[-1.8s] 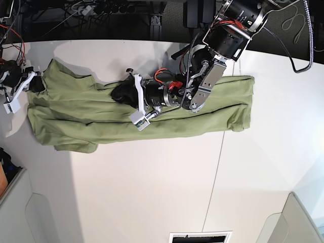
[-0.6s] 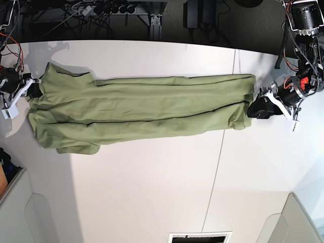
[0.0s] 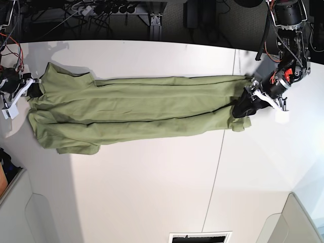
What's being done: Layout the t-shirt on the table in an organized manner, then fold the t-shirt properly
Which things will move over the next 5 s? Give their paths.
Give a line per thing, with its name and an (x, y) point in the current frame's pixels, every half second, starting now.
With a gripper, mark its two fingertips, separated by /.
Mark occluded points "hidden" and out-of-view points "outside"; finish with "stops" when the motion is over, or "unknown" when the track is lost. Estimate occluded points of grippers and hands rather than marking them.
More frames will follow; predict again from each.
green t-shirt: (129, 108) (132, 110) (135, 112) (135, 112) (117, 114) (103, 116) (103, 115) (104, 115) stops
robot's left gripper: (241, 112)/(230, 112) (239, 108)/(234, 107) (240, 108)/(239, 108) (234, 128)/(232, 126) (173, 137)/(171, 135) (121, 126)/(119, 124) (118, 134)/(108, 125) (117, 149)/(105, 130) (134, 108)/(127, 86) (121, 100)/(117, 79) (117, 109)/(111, 89)
robot's right gripper: (41, 96)/(41, 96) (41, 96)/(41, 96) (42, 97)/(41, 97) (43, 98)/(43, 98) (51, 97)/(51, 97) stops

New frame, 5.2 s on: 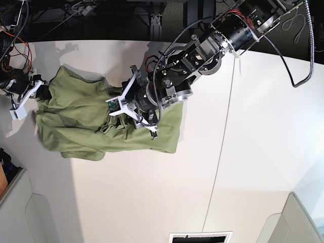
robot's left gripper: (118, 116)/(114, 99) (119, 132)/(119, 130) (100, 122)/(95, 111) (113, 141)/(103, 128) (96, 120)/(87, 106) (96, 111)/(88, 97) (103, 120)/(94, 106) (114, 123)/(105, 110) (115, 119)/(105, 106) stops
robot's right gripper: (52, 96)/(51, 96) (52, 96)/(51, 96) (52, 96)/(52, 96) (47, 109)/(38, 109) (35, 128)/(25, 127) (54, 154)/(45, 152) (66, 151)/(66, 151) (53, 158)/(38, 157) (61, 149)/(48, 146) (60, 147)/(60, 147) (68, 132)/(67, 132)

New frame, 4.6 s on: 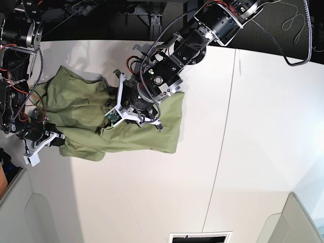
green t-shirt: (105, 116) (110, 116) (115, 116) (116, 117) (117, 119) (117, 120) (117, 120) (119, 122) (120, 124) stops
robot's left gripper: (117, 119)/(108, 106) (117, 118)/(108, 106) (119, 112)/(111, 100) (120, 116)/(111, 104) (127, 125)/(118, 113) (128, 124)/(118, 112) (128, 124)/(118, 112) (128, 122)/(118, 110) stops
robot's right gripper: (64, 145)/(63, 145) (67, 127)/(67, 127) (72, 102)/(71, 102) (67, 108)/(57, 110) (62, 76)/(52, 78) (76, 82)/(68, 82) (77, 83)/(76, 83) (68, 113)/(67, 114) (71, 127)/(60, 126) (48, 130)/(37, 127) (55, 113)/(43, 109)

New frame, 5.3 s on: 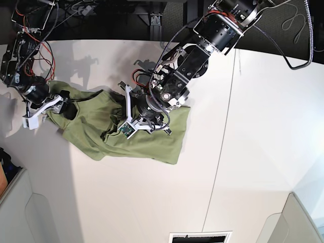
green t-shirt: (121, 124) (117, 114) (114, 103) (112, 102) (111, 105) (110, 108) (115, 111) (123, 106) stops
robot's left gripper: (125, 117)/(116, 105) (104, 96)/(98, 82) (102, 116)/(94, 99) (129, 117)/(120, 102) (173, 99)/(164, 88) (154, 104)/(144, 93) (147, 103)/(137, 93) stops
robot's right gripper: (75, 118)/(62, 115) (71, 117)/(69, 117) (70, 116)/(68, 116) (62, 118)/(60, 118) (54, 130)/(52, 130) (59, 131)/(57, 131) (101, 134)/(100, 135) (134, 105)/(125, 114) (141, 121)/(131, 130) (155, 124)/(145, 133) (103, 168)/(103, 168)

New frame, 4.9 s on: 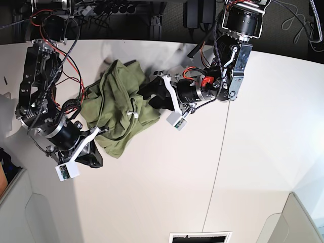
green t-shirt: (120, 106) (121, 112) (122, 116) (122, 116) (125, 118) (125, 118) (119, 114) (120, 117) (117, 116) (121, 116) (124, 116)
robot's left gripper: (149, 103)/(138, 93) (152, 119)/(141, 109) (182, 135)/(170, 122) (126, 122)/(126, 122) (124, 122)/(124, 121) (135, 128)/(135, 128) (112, 122)/(112, 121) (101, 140)/(100, 137) (115, 100)/(114, 97) (140, 102)/(138, 100) (144, 104)/(143, 102)
robot's right gripper: (102, 166)/(101, 166) (108, 150)/(108, 150) (96, 148)/(96, 148) (96, 149)/(96, 149) (96, 149)/(96, 149) (105, 137)/(105, 137) (113, 102)/(113, 102) (102, 118)/(102, 118) (97, 141)/(97, 141) (104, 120)/(104, 120) (104, 130)/(104, 130)

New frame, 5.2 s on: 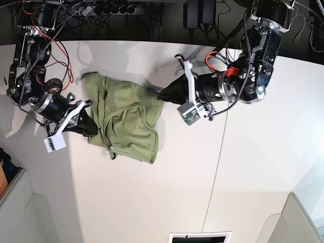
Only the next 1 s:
robot's left gripper: (157, 95)/(156, 93) (197, 49)/(195, 47) (209, 4)/(207, 2)
robot's right gripper: (96, 134)/(96, 134) (76, 82)/(76, 82) (84, 20)/(84, 20)

